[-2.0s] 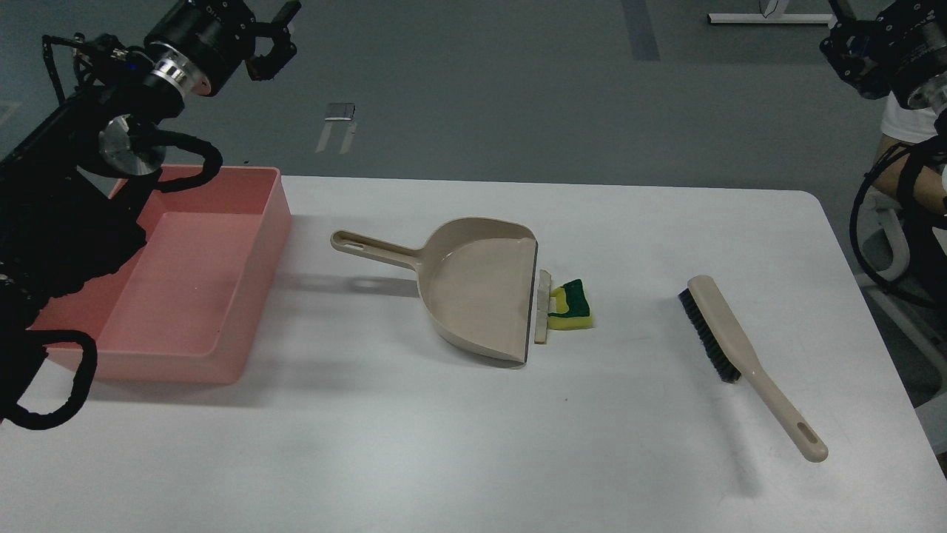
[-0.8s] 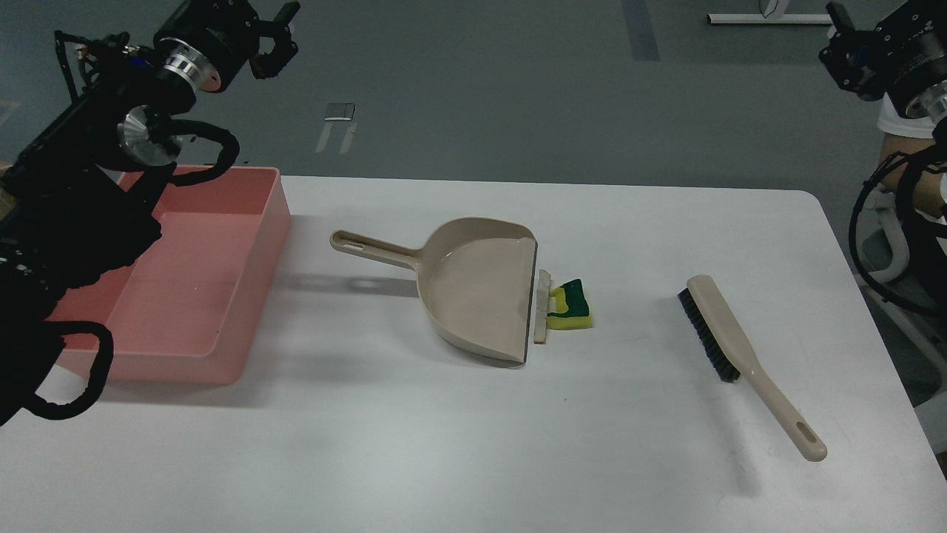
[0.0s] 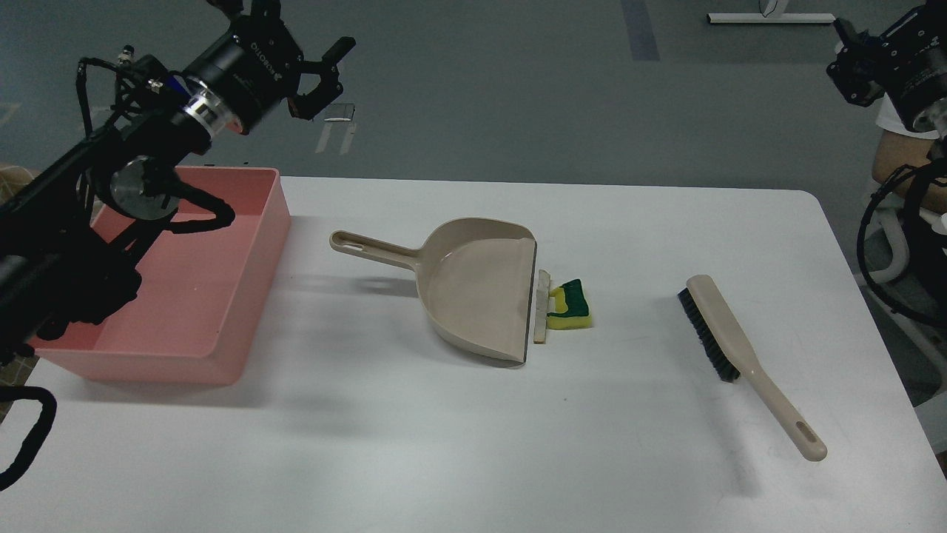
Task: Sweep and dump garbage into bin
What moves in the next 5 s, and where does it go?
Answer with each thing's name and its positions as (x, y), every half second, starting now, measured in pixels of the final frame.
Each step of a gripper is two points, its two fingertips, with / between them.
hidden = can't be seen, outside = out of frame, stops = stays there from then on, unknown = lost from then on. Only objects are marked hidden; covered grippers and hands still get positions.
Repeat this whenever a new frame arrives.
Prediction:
beige dustpan: (465, 281) (465, 281) (465, 281) (465, 281) (465, 281) (465, 280) (466, 279) (466, 277) (461, 264) (464, 238) (466, 198)
triangular bread slice: (543, 306) (543, 306) (543, 306) (543, 306) (543, 306) (543, 306) (543, 306) (543, 306) (542, 306) (546, 305) (522, 304)
robot's left gripper: outside/(347, 38) (371, 129)/(383, 190) (404, 211)/(402, 247) (390, 234)/(385, 265) (367, 240)/(359, 272) (374, 219)/(368, 254) (378, 222)/(373, 248) (379, 228)/(377, 242) (368, 230)/(366, 242) (372, 214)/(372, 216) (367, 170)/(367, 170)
robot's right gripper: outside/(846, 17) outside/(868, 23) outside/(876, 14) outside/(887, 15) outside/(885, 17) outside/(882, 15) outside/(886, 4) outside/(891, 4) outside/(890, 3) outside/(892, 13) outside/(909, 60)

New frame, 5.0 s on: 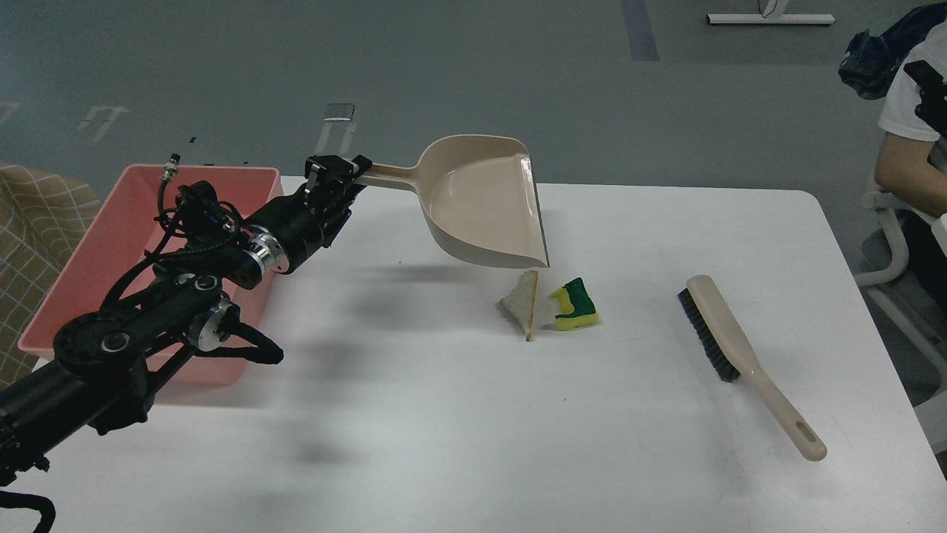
beige dustpan: (466, 197) (451, 215) (442, 245) (445, 253) (440, 259) (434, 262) (434, 261) (434, 266) (433, 279) (436, 291) (440, 295)
beige hand brush with black bristles: (743, 355) (743, 355) (743, 355) (743, 355) (743, 355) (743, 355) (743, 355) (744, 326) (714, 322) (674, 324) (620, 318)
yellow and green sponge: (576, 305) (576, 305) (576, 305) (576, 305) (576, 305) (576, 305) (576, 305) (576, 305) (576, 305) (576, 305) (555, 305)
robot's left gripper: (366, 170)/(366, 170) (344, 184)/(344, 184) (338, 213)/(338, 213) (343, 217)/(343, 217) (337, 226)/(337, 226) (331, 232)/(331, 232) (331, 232)/(331, 232) (331, 234)/(331, 234) (327, 254)/(327, 254) (338, 266)/(338, 266) (343, 267)/(343, 267)
robot's right gripper: outside/(912, 61) (852, 141)/(884, 172) (782, 285)/(831, 295) (772, 354)/(823, 360) (746, 373)/(795, 375) (743, 393)/(772, 394) (750, 394)/(757, 395) (749, 362)/(754, 363) (712, 354)/(715, 354) (684, 353)/(687, 353) (628, 359)/(631, 359)

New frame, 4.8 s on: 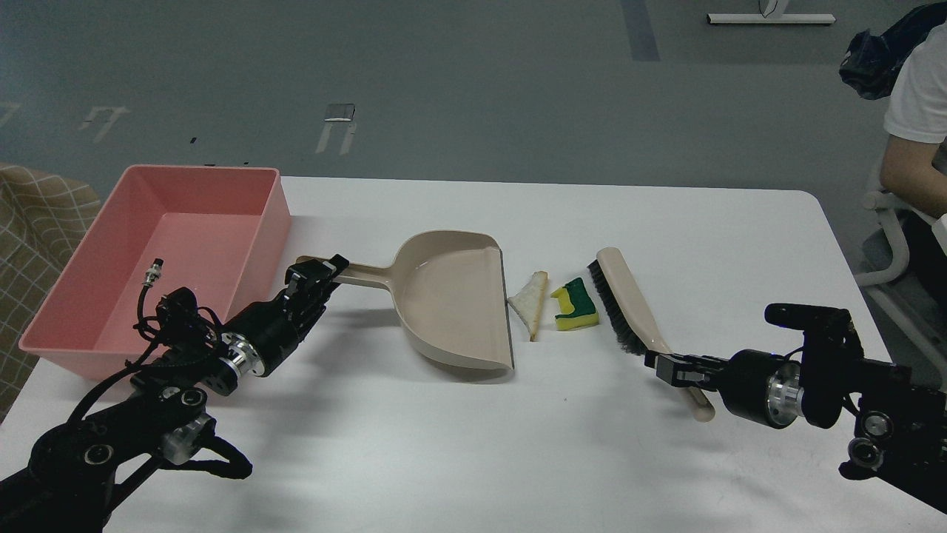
beige dustpan: (440, 296) (442, 291) (444, 286) (447, 283) (454, 252) (377, 187) (248, 169) (129, 171) (80, 192) (132, 185) (280, 158)
beige hand brush with black bristles: (644, 323) (567, 306) (495, 289) (574, 251) (733, 300) (776, 319) (776, 316) (770, 306) (753, 288) (760, 280) (804, 281)
yellow and green sponge: (576, 305) (507, 306) (443, 307) (449, 305) (461, 278) (389, 217) (264, 203) (168, 210) (170, 265) (208, 307) (215, 311)
triangular bread slice: (530, 303) (498, 289) (468, 276) (475, 269) (487, 240) (410, 176) (284, 161) (171, 165) (161, 212) (221, 265) (229, 279)
robot's left gripper: (341, 267)/(341, 267) (344, 261)/(344, 261) (346, 257)/(346, 257) (348, 256)/(348, 256) (357, 226)/(357, 226) (282, 174)/(282, 174) (102, 163)/(102, 163) outside outside outside (128, 100)/(128, 100)
robot's right gripper: (652, 364)/(655, 364) (561, 371)/(565, 371) (500, 336)/(503, 336) (573, 295)/(577, 296) (752, 348)/(756, 349) (780, 366)/(784, 367) (774, 361)/(779, 363) (767, 350)/(772, 351) (757, 334)/(761, 335) (749, 321)/(753, 322) (804, 327)/(809, 329)

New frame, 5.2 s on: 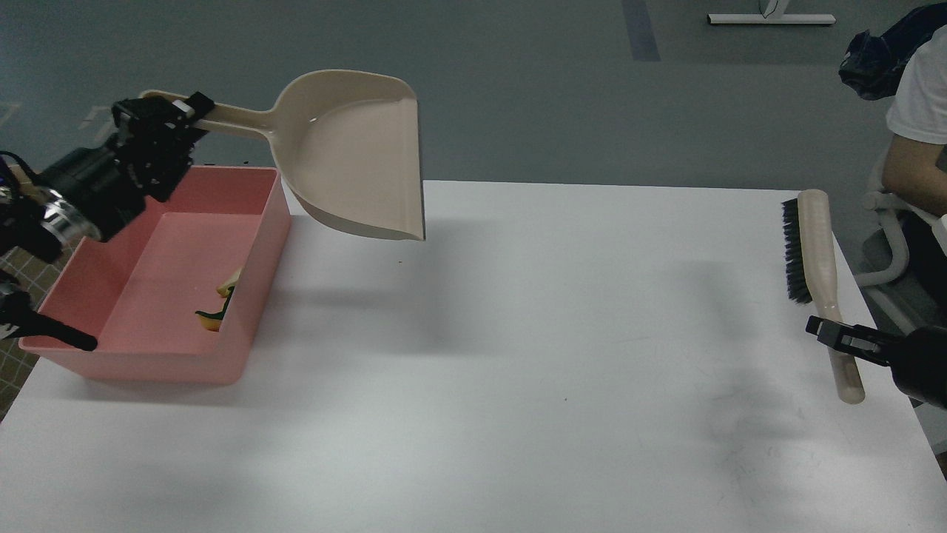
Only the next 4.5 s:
beige dustpan: (334, 148) (485, 227) (526, 287) (532, 296) (524, 301) stops
beige hand brush with black bristles: (820, 281) (825, 295) (834, 333) (834, 362) (833, 365) (826, 372) (822, 379) (818, 385) stops
robot's left gripper: (213, 111)/(213, 111) (403, 204)/(403, 204) (441, 256)/(441, 256) (437, 264)/(436, 272) (422, 252)/(416, 290) (388, 239)/(385, 282) (347, 172)/(349, 220) (305, 85)/(313, 139) outside/(261, 43) outside/(309, 41)
robot's right gripper: (813, 328)/(818, 330) (815, 333)/(822, 335) (825, 397)/(832, 399) (826, 412)/(841, 416) (824, 407)/(841, 411) (815, 405)/(849, 414) (817, 378)/(856, 388) (881, 165)/(922, 199) outside/(881, 27) outside

